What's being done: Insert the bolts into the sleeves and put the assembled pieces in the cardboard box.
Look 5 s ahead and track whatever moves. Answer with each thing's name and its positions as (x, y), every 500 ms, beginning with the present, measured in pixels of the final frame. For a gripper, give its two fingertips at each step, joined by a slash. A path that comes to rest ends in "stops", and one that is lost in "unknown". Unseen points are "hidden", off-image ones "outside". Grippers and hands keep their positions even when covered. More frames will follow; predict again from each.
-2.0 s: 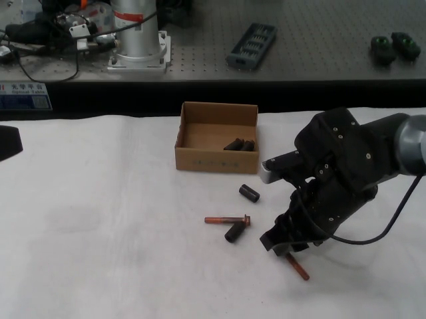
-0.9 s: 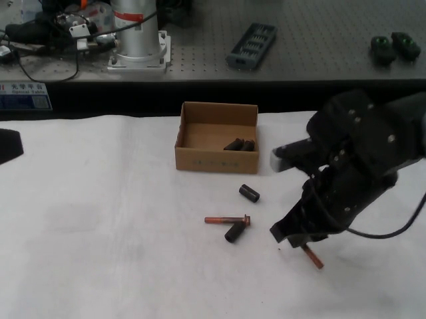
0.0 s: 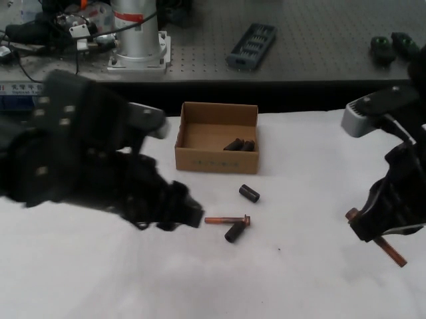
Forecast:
copper bolt: (376, 238) (380, 239) (382, 240) (382, 240) (382, 240) (382, 240) (349, 212) (290, 156) (260, 115) (258, 114) (260, 107)
black sleeve: (235, 232) (235, 232) (235, 232) (235, 232) (234, 230) (234, 225) (232, 209) (238, 202) (257, 167) (256, 165) (255, 154)
robot's left gripper: (185, 196)/(207, 206) (226, 231)/(246, 244) (226, 227)/(245, 241) (227, 233)/(245, 247) (233, 229)/(242, 235) (234, 231)/(242, 236) (220, 221)/(229, 227) (241, 195)/(251, 199) (252, 173)/(260, 176) (251, 171)/(260, 173) (246, 156)/(256, 157)
robot's right gripper: (365, 224)/(369, 222) (369, 227)/(373, 225) (370, 228)/(373, 225) (370, 228)/(373, 225) (370, 228)/(373, 226) (370, 228)/(373, 226) (324, 178)/(327, 177) (267, 122)/(270, 123) (255, 93)/(257, 95) (252, 92)/(254, 94) (262, 80)/(264, 82)

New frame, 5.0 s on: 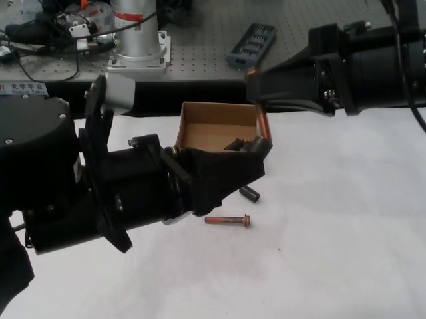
copper bolt: (260, 107) (270, 108) (273, 106) (280, 136) (286, 156) (288, 157) (288, 159) (289, 161) (289, 162) stops
black sleeve: (255, 154) (253, 141) (251, 146) (208, 224) (183, 289) (192, 299) (195, 300) stops
robot's left gripper: (246, 156)/(256, 157) (244, 150)/(253, 151) (245, 140)/(254, 141) (201, 248)/(211, 254) (174, 307)/(183, 315) (192, 293)/(200, 300) (192, 301)/(204, 311) (192, 300)/(204, 314) (191, 301)/(202, 316) (196, 291)/(207, 306) (196, 292)/(205, 306)
robot's right gripper: (262, 80)/(264, 82) (271, 73)/(274, 75) (269, 79)/(271, 81) (278, 137)/(281, 138) (282, 136)/(285, 137) (281, 139)/(284, 140) (281, 139)/(284, 140) (281, 140)/(284, 141) (283, 145)/(285, 146) stops

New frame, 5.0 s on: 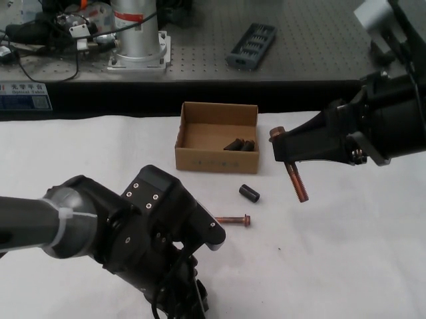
copper bolt: (290, 164) (290, 164) (288, 161) (274, 142) (259, 105) (256, 90) (254, 86) (253, 84) (257, 83) (262, 82) (268, 70)
black sleeve: (196, 303) (196, 298) (215, 244) (241, 178) (248, 157) (250, 158) (251, 152) (252, 143) (247, 132) (242, 120) (252, 141)
robot's left gripper: (196, 292)/(205, 306) (198, 291)/(205, 300) (217, 227)/(226, 232) (245, 173)/(253, 175) (251, 148)/(258, 150) (255, 154)/(262, 155) (251, 140)/(258, 141) (251, 135)/(258, 136) (241, 118)/(249, 118) (246, 118)/(254, 118) (254, 136)/(261, 136)
robot's right gripper: (283, 146)/(285, 146) (283, 147)/(286, 147) (284, 146)/(287, 146) (259, 113)/(261, 114) (253, 81)/(255, 83) (251, 65)/(253, 67) (251, 64)/(253, 67) (249, 62)/(251, 65) (259, 51)/(261, 54) (263, 57)/(265, 59) (264, 48)/(266, 50)

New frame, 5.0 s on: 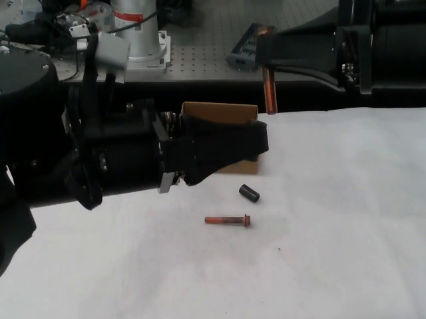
copper bolt: (268, 70) (260, 72) (254, 74) (252, 68) (248, 78) (226, 109) (214, 104) (207, 95) (211, 121) (232, 140) (232, 140)
black sleeve: (252, 141) (256, 136) (256, 129) (252, 117) (246, 97) (226, 95) (215, 92) (210, 86) (212, 115) (231, 140) (231, 140)
robot's left gripper: (254, 136)/(261, 136) (256, 127)/(262, 128) (253, 119)/(259, 118) (246, 105)/(254, 104) (238, 89)/(246, 88) (227, 90)/(235, 88) (213, 87)/(222, 87) (210, 86)/(217, 85) (214, 111)/(220, 110) (212, 106)/(223, 104) (208, 115)/(208, 115)
robot's right gripper: (264, 48)/(266, 50) (250, 51)/(252, 54) (248, 50)/(250, 53) (249, 46)/(251, 49) (246, 54)/(248, 57) (238, 65)/(251, 82) (284, 89)/(296, 103) (350, 124)/(356, 127) (354, 125)/(355, 125) stops

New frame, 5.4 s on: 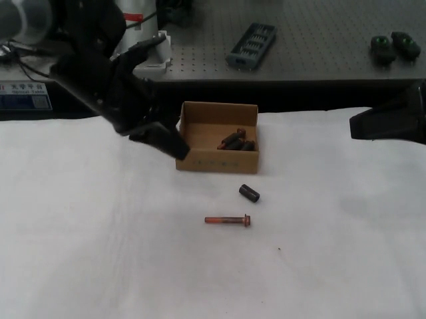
black sleeve: (250, 193) (250, 193) (250, 193) (250, 193) (250, 193) (250, 193) (250, 193) (252, 192) (267, 183) (281, 175) (344, 211)
robot's left gripper: (188, 148)/(188, 148) (138, 260)/(138, 260) (98, 267)/(98, 268) (96, 223)/(97, 223) (94, 218)/(94, 218) (87, 215)/(87, 215) (90, 229)/(90, 230) (90, 228)/(90, 228) (90, 228)/(90, 228) (134, 208)/(135, 208) (185, 204)/(197, 229)
robot's right gripper: (357, 125)/(359, 125) (361, 125)/(362, 126) (326, 161)/(341, 160) (263, 169)/(275, 161) (247, 187)/(257, 178) (246, 189)/(256, 180) (248, 198)/(258, 189) (250, 199)/(255, 194) (260, 192)/(264, 188) (296, 176)/(301, 172) (365, 227)/(370, 221)

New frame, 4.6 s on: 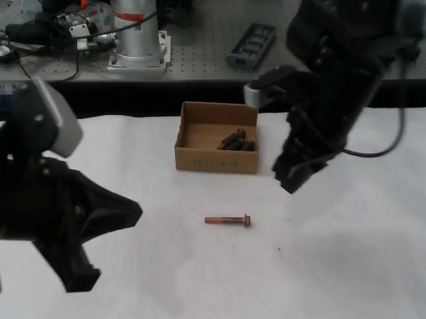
black sleeve: (284, 173) (359, 221) (401, 245) (393, 235) (389, 231) (389, 231) (392, 229) (388, 220) (341, 195) (276, 174) (217, 161)
copper bolt: (228, 220) (228, 220) (228, 220) (228, 220) (228, 220) (228, 220) (230, 224) (231, 194) (217, 134) (188, 98) (156, 91)
robot's left gripper: (141, 208)/(142, 210) (196, 203)/(206, 227) (235, 180)/(241, 201) (231, 195)/(233, 216) (239, 208)/(240, 229) (243, 209)/(244, 228) (244, 218)/(244, 223) (243, 195)/(244, 199) (244, 117)/(247, 120) (150, 68)/(154, 68) (110, 65)/(111, 63)
robot's right gripper: (310, 183)/(315, 178) (385, 239)/(390, 233) (408, 251)/(413, 243) (399, 240)/(404, 233) (397, 240)/(402, 233) (397, 240)/(402, 233) (401, 236)/(407, 230) (400, 235)/(406, 228) (349, 197)/(354, 192) (228, 185)/(232, 181) (172, 153)/(176, 151)

